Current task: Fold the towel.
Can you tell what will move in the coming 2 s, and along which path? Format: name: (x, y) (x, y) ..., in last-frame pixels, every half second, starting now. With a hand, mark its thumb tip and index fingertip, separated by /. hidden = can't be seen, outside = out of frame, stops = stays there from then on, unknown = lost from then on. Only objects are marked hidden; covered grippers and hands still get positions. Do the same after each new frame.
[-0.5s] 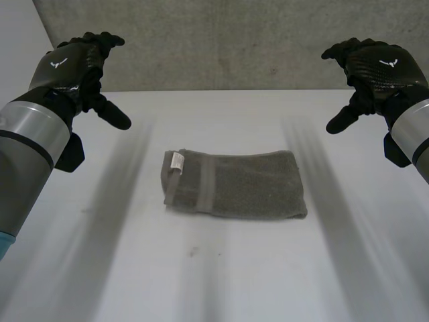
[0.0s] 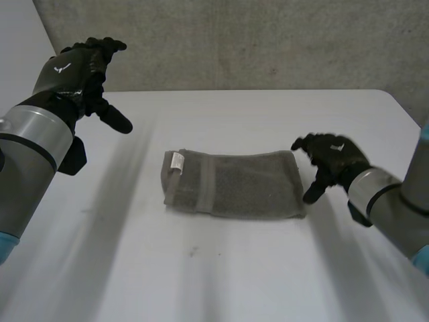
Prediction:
gray towel: (233, 185) (248, 183) (253, 184) (244, 191) (239, 195)
left hand: (129, 129)/(125, 46) (129, 130)/(125, 48) (146, 145)/(144, 68) (186, 182)/(191, 119) (210, 203)/(219, 149)
right hand: (306, 200)/(293, 148) (308, 165)/(298, 132) (299, 154)/(289, 128) (275, 182)/(260, 140) (261, 198)/(243, 147)

